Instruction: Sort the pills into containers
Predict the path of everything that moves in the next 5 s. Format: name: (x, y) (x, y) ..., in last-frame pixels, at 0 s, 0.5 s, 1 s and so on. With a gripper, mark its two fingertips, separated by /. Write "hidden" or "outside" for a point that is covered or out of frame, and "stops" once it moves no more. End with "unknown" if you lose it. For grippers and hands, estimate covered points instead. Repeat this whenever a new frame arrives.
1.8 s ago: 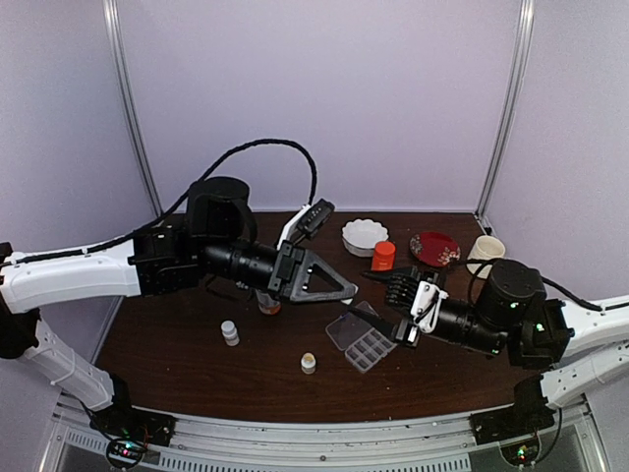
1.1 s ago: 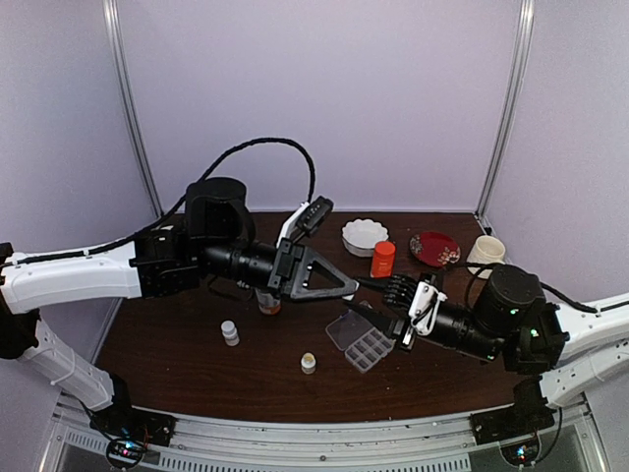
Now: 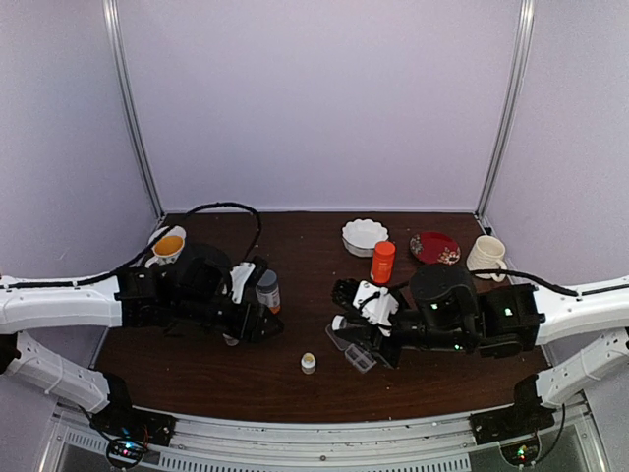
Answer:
small white bottle cap: (338, 323) (315, 344) (312, 347) hidden hidden hidden hidden hidden (336, 356) (341, 343) (345, 330)
small open white pill bottle: (309, 364) (309, 364) (309, 364) (314, 363) (329, 364) (336, 366) stops
robot's left gripper: (263, 321)/(283, 327) (258, 337)/(278, 349) (277, 361)/(287, 365) (301, 364)/(305, 366) (315, 364)/(320, 365) (314, 364)/(320, 366) (304, 359)/(310, 361) (309, 360)/(314, 361) (317, 366)/(321, 367) (305, 363)/(309, 364) (300, 351)/(313, 360)
robot's right gripper: (338, 333)/(343, 320) (316, 354)/(322, 344) (315, 355)/(322, 347) (321, 353)/(329, 346) (338, 354)/(346, 347) (344, 357)/(352, 350) (340, 362)/(348, 355) (340, 362)/(347, 355) (340, 364)/(347, 357) (338, 359)/(345, 351) (348, 333)/(356, 326)

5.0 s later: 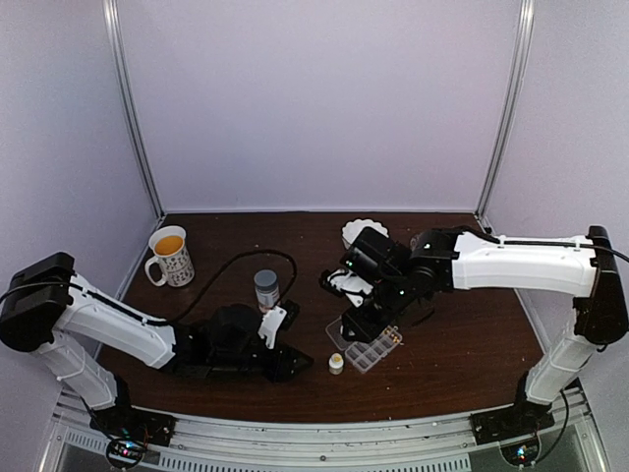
small white bottle cap: (345, 330) (353, 321) (362, 312) (369, 304) (369, 305) (372, 314) (375, 323) (377, 348) (372, 350) (374, 346) (371, 367)
small open white pill bottle: (336, 364) (336, 364) (336, 364) (336, 364) (336, 364) (339, 367) (341, 370) (347, 381) (350, 384) stops
robot's left gripper: (300, 353)/(312, 360) (304, 351)/(316, 367) (322, 363)/(332, 385) (322, 358)/(336, 381) (328, 357)/(340, 375) (336, 361)/(343, 372) (340, 367)/(345, 376) (348, 379)/(351, 389) (351, 383)/(353, 393) (352, 378)/(357, 393) (351, 374)/(357, 391)
robot's right gripper: (347, 336)/(355, 329) (361, 311)/(369, 304) (366, 315)/(373, 309) (368, 311)/(375, 305) (369, 311)/(376, 305) (370, 312)/(378, 305) (374, 325)/(381, 319) (377, 356)/(383, 350) (371, 357)/(377, 351) (374, 351)/(380, 346) (374, 375)/(379, 369)

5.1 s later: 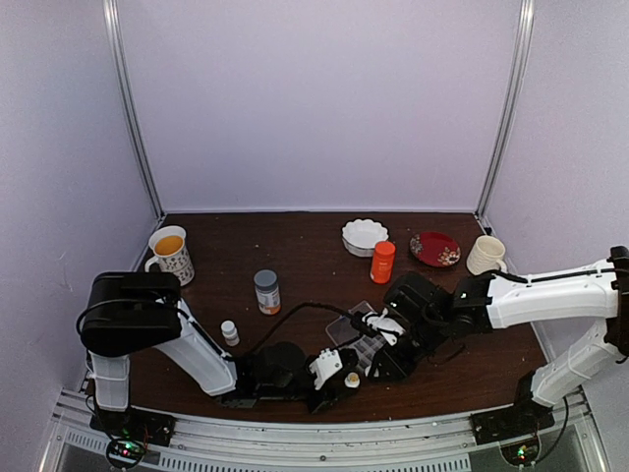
small white bottle cap: (371, 372) (362, 375) (355, 377) (352, 378) stops
robot's left gripper: (351, 375)/(356, 391) (352, 375)/(358, 396) (345, 377)/(351, 394) (345, 381)/(349, 393) (346, 383)/(349, 392) (341, 379)/(344, 389) (341, 379)/(344, 388) (343, 380)/(346, 388) (334, 379)/(337, 389) (329, 373)/(333, 382) (329, 370)/(332, 378)
robot's right gripper: (370, 379)/(376, 373) (362, 381)/(368, 375) (357, 380)/(364, 374) (355, 381)/(363, 374) (358, 382)/(366, 375) (347, 380)/(354, 374) stops

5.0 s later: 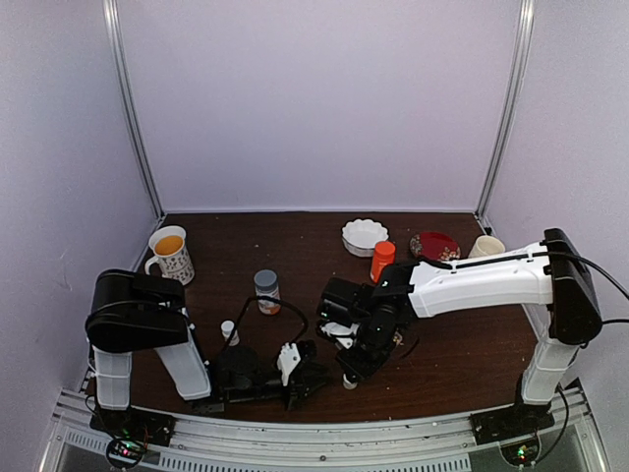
robot's left gripper: (328, 370)/(332, 379) (339, 371)/(342, 378) (346, 378)/(347, 382) (341, 377)/(344, 384) (342, 371)/(350, 393) (348, 367)/(355, 389) (338, 364)/(346, 386) (351, 368)/(359, 391) (349, 372)/(356, 394) (351, 373)/(359, 399) (351, 367)/(362, 390)

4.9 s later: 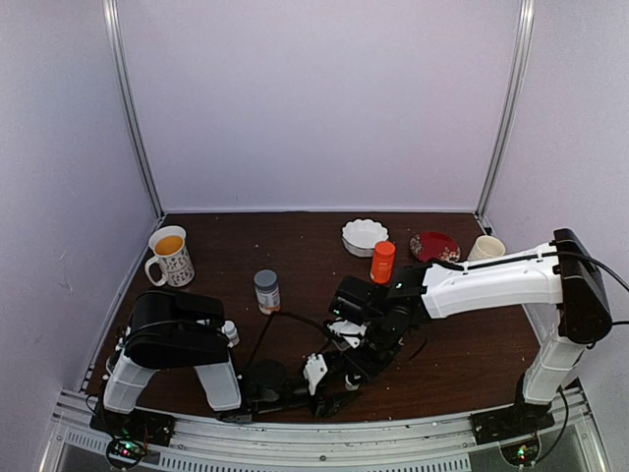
robot's left gripper: (349, 368)/(360, 392) (355, 372)/(360, 382) (355, 374)/(359, 385) (356, 375)/(360, 387) (349, 373)/(357, 394) (345, 368)/(354, 387) (348, 367)/(353, 377) (353, 370)/(358, 380) stops

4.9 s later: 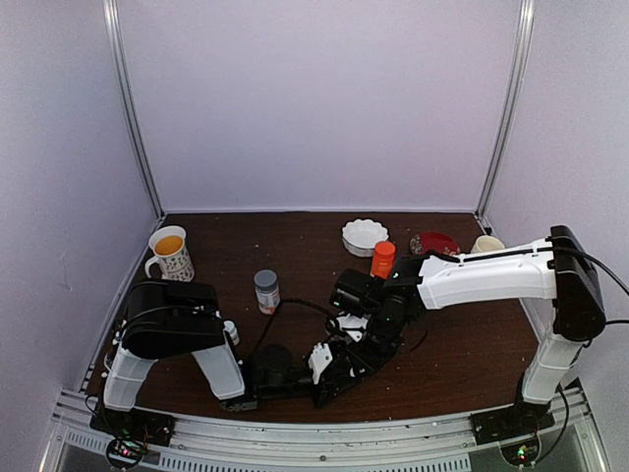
robot's left gripper: (357, 370)/(361, 381) (356, 370)/(360, 380) (354, 366)/(362, 383) (355, 367)/(361, 382) (355, 369)/(360, 380) (355, 369)/(360, 380) (355, 365)/(362, 382) (346, 370)/(354, 390) (327, 352)/(339, 377) (295, 307)/(328, 329) (252, 308)/(288, 325)
robot's right gripper: (357, 375)/(365, 369) (355, 375)/(364, 367) (355, 372)/(365, 364) (355, 370)/(363, 363) (356, 371)/(364, 363) (355, 371)/(365, 362) (354, 368)/(367, 357) (365, 338)/(380, 327) (390, 336)/(421, 323) (382, 381)/(408, 365) (376, 389)/(399, 375)

